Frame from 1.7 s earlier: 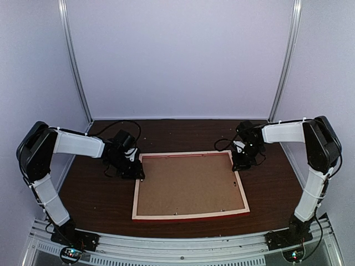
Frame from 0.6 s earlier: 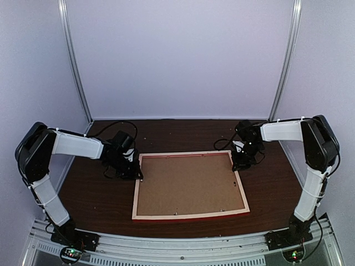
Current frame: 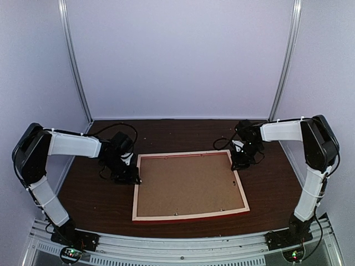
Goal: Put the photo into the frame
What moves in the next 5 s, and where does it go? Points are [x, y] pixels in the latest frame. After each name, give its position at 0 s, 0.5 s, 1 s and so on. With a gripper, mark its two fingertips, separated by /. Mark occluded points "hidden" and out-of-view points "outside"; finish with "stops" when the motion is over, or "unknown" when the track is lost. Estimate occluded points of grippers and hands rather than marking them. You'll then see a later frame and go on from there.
robot's left gripper: [129, 183]/[139, 183] [130, 182]/[138, 183] [130, 178]/[138, 180] [127, 176]/[138, 178] [127, 172]/[138, 175] [129, 173]/[140, 176] [135, 179]/[145, 181] [133, 182]/[145, 184] [134, 181]/[146, 183] [134, 181]/[144, 182] [134, 181]/[142, 181]

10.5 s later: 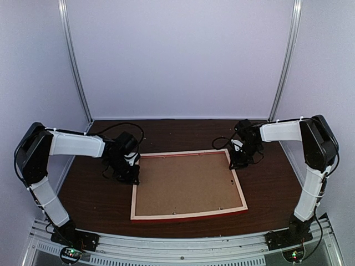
robot's left gripper: [133, 183]/[137, 183] [134, 182]/[141, 182] [133, 184]/[139, 184] [133, 184]/[138, 184] [133, 184]/[138, 184] [133, 179]/[142, 180] [133, 181]/[141, 181] [134, 180]/[139, 180] [134, 176]/[141, 176] [135, 175]/[138, 175] [135, 174]/[138, 174]
robot's right gripper: [230, 169]/[233, 169] [230, 169]/[233, 169] [230, 169]/[233, 169] [230, 169]/[233, 169] [230, 169]/[233, 169] [230, 169]/[233, 169] [230, 169]/[233, 169] [229, 169]/[233, 169] [229, 169]/[233, 169] [227, 170]/[234, 170] [226, 174]/[236, 175]

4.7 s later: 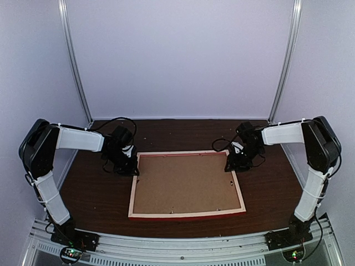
robot's right gripper: [225, 171]/[234, 171] [226, 178]/[237, 179] [227, 186]/[236, 186] [228, 188]/[239, 187] [231, 189]/[239, 188] [231, 189]/[238, 189] stops

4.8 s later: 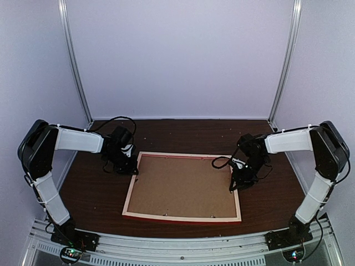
robot's right gripper: [231, 191]/[237, 191] [230, 191]/[237, 191] [231, 191]/[237, 191] [231, 191]/[236, 191] [229, 187]/[234, 187] [223, 173]/[232, 172] [227, 176]/[239, 174] [229, 181]/[238, 181] stops

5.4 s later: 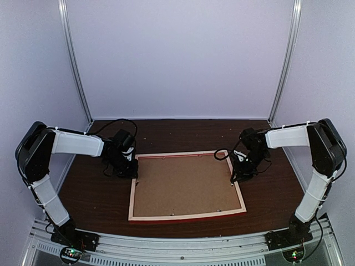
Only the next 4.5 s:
robot's right gripper: [232, 181]/[236, 182] [234, 182]/[238, 182] [234, 182]/[238, 182] [232, 183]/[238, 183] [234, 183]/[238, 183] [232, 184]/[238, 183] [233, 185]/[238, 184] [234, 184]/[239, 184] [232, 184]/[239, 184] [233, 186]/[242, 186]

